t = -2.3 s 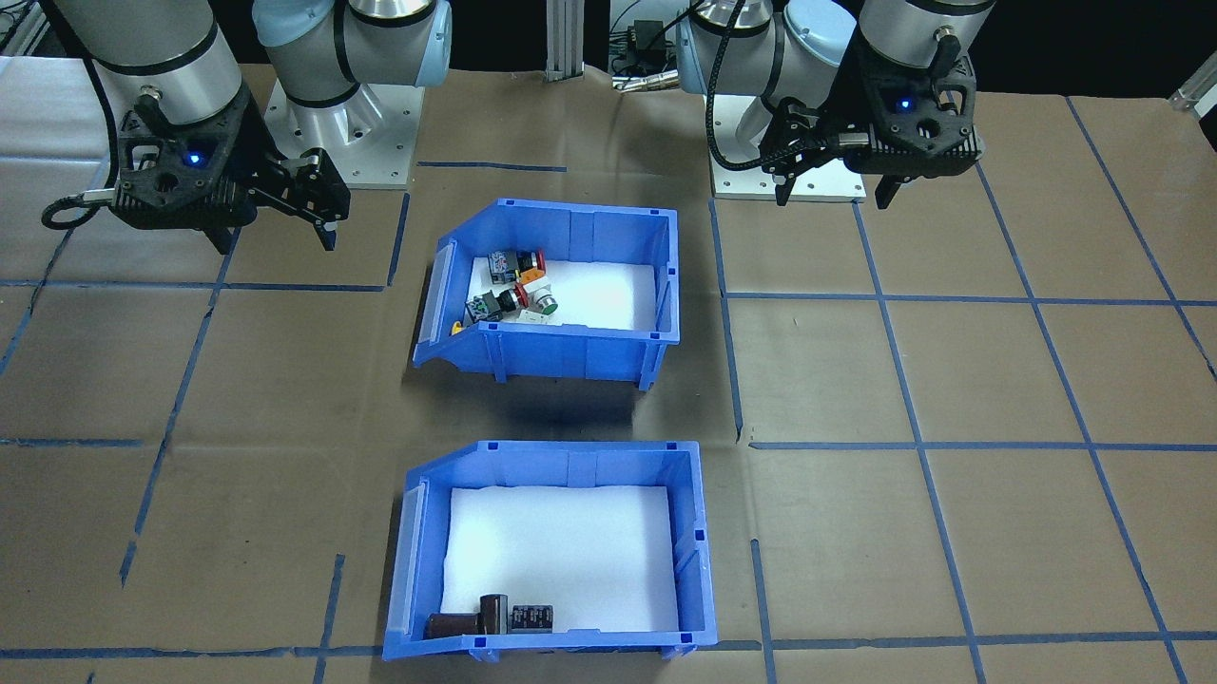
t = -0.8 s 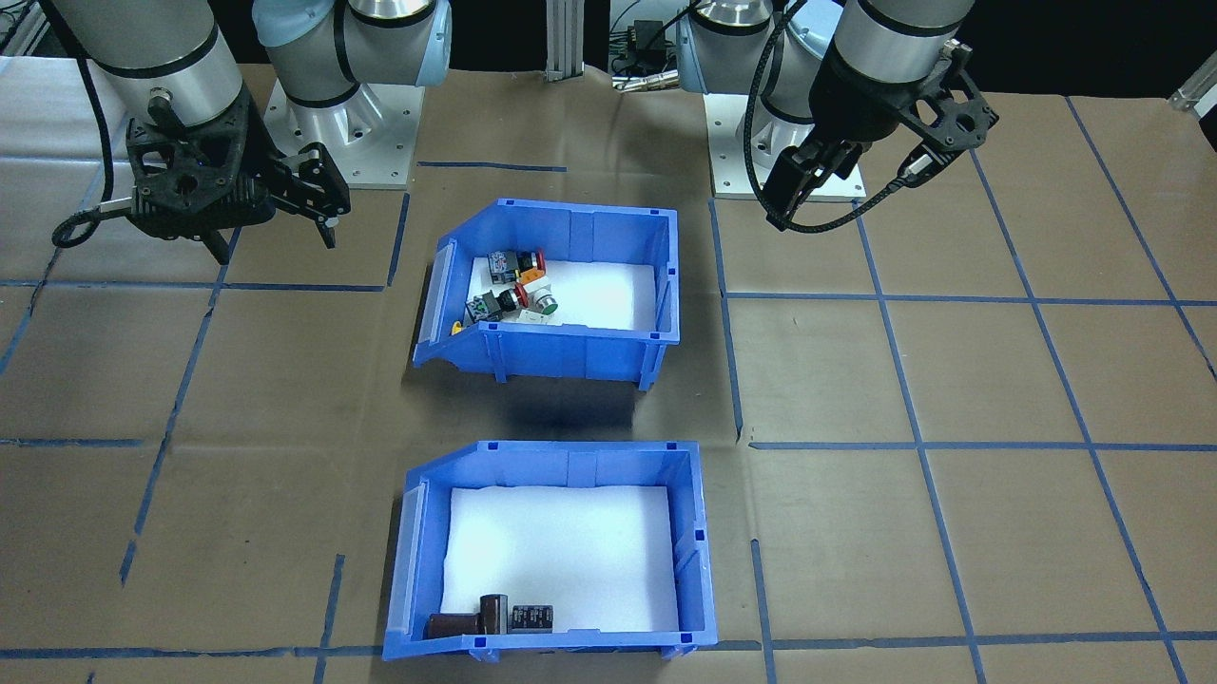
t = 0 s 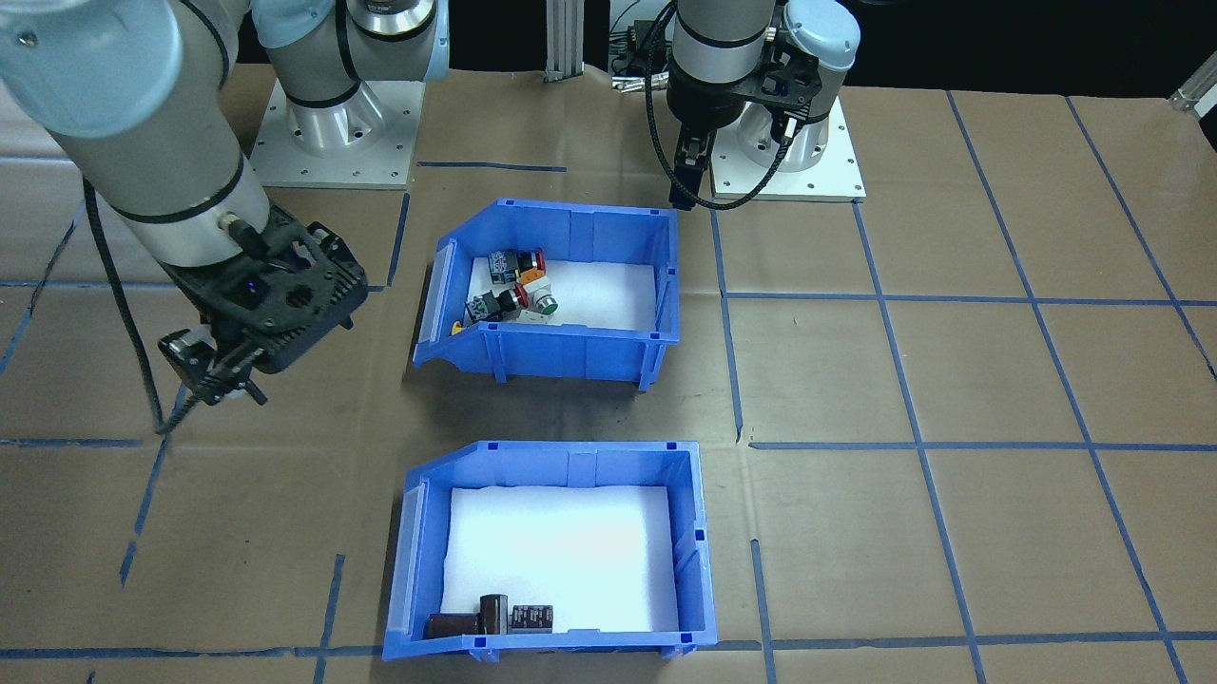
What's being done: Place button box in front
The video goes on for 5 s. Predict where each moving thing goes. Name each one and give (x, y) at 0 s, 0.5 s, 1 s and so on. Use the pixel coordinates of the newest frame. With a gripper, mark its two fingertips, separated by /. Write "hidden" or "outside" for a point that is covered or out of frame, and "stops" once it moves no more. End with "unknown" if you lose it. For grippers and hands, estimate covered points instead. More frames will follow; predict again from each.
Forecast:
blue bin with push buttons: (553, 293) (553, 293) (553, 293) (553, 293) (554, 293) (556, 293) (560, 296) (612, 353) (665, 410) (631, 480) (575, 553)
blue bin with black capacitors: (551, 549) (551, 549) (551, 549) (551, 549) (548, 550) (543, 551) (528, 554) (362, 571) (197, 588) (162, 520) (160, 430)
left gripper: (350, 327)/(261, 403) (446, 394)/(403, 459) (527, 447)/(518, 504) (572, 467)/(569, 524) (584, 475)/(584, 523) (575, 476)/(575, 509) (556, 478)/(555, 497) (378, 495)/(370, 512) (201, 512)/(184, 527) (156, 444)/(140, 457) (145, 354)/(133, 366)
right gripper: (681, 209)/(700, 165) (639, 209)/(650, 168) (607, 212)/(612, 172) (594, 221)/(597, 182) (589, 222)/(590, 191) (587, 219)/(588, 198) (589, 220)/(589, 209) (637, 280)/(637, 268) (684, 339)/(686, 326) (657, 414)/(659, 400) (611, 493)/(613, 478)

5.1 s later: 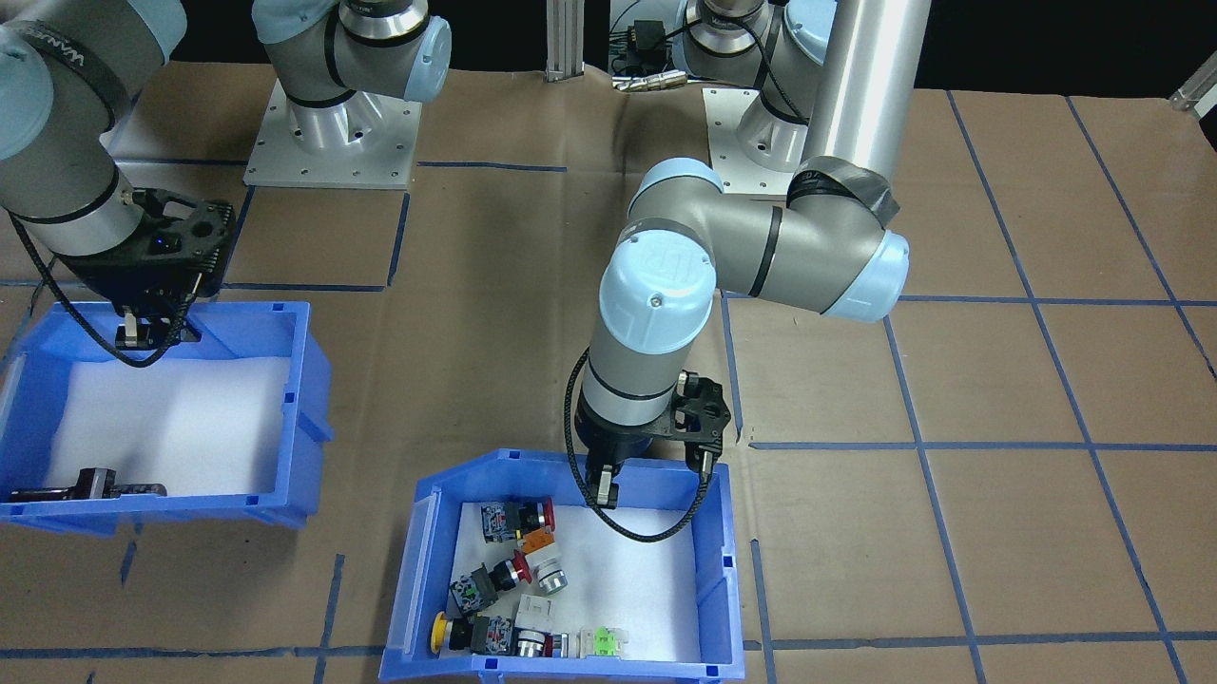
blue bin with push buttons: (565, 566) (551, 563) stops
blue bin with black capacitors: (160, 414) (171, 403) (182, 392) (196, 371) (214, 347) (290, 324) (365, 301) (420, 300) (469, 304) (519, 308) (521, 308)
left gripper: (143, 338)/(131, 350) (154, 326)/(144, 338) (166, 315)/(156, 326) (185, 295)/(176, 306) (209, 273)/(201, 282) (296, 250)/(290, 259) (382, 227)/(378, 237) (439, 228)/(436, 238) (487, 234)/(486, 245) (536, 241)/(536, 252) (504, 226)/(501, 249)
right gripper: (603, 507)/(605, 492) (585, 506)/(588, 490) (567, 506)/(571, 489) (575, 493)/(582, 460) (594, 473)/(606, 419) (654, 368)/(691, 320) (713, 264)/(776, 220) (735, 224)/(810, 197) (746, 201)/(829, 196) (756, 178)/(849, 196) (753, 181)/(846, 196)

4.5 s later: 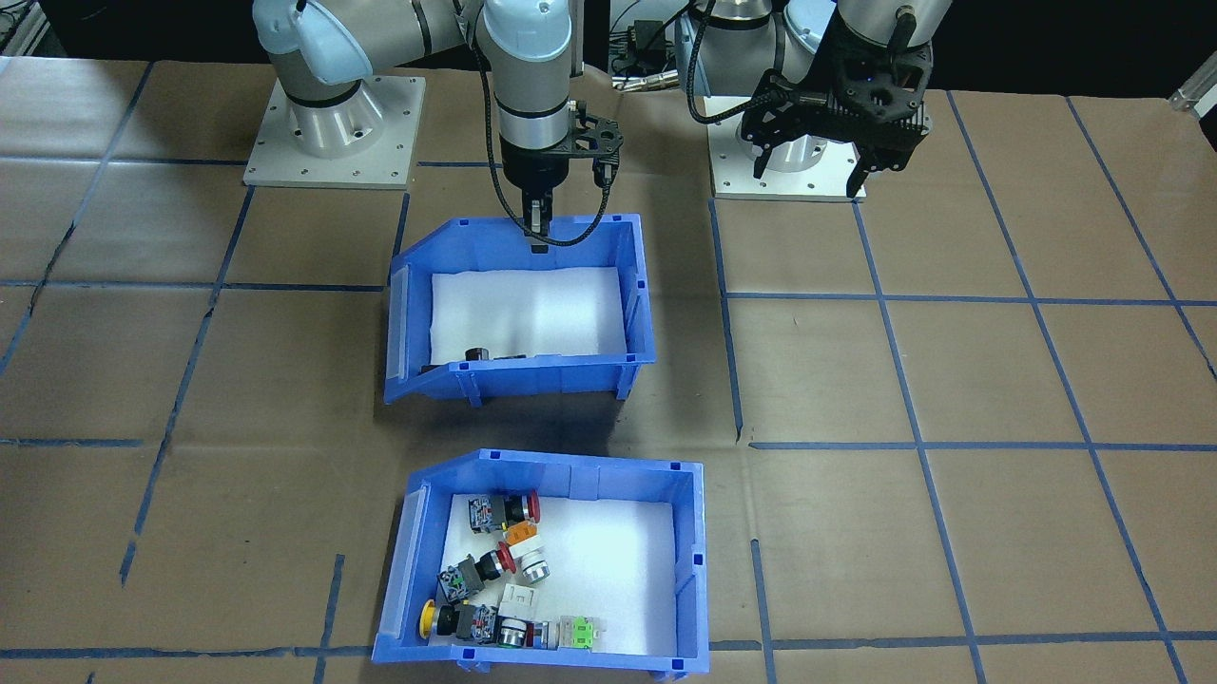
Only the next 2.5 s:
left gripper: (538, 241)/(538, 253) (502, 225)/(499, 249) (466, 209)/(459, 246) (421, 226)/(385, 255) (372, 253)/(298, 268) (333, 276)/(228, 279)

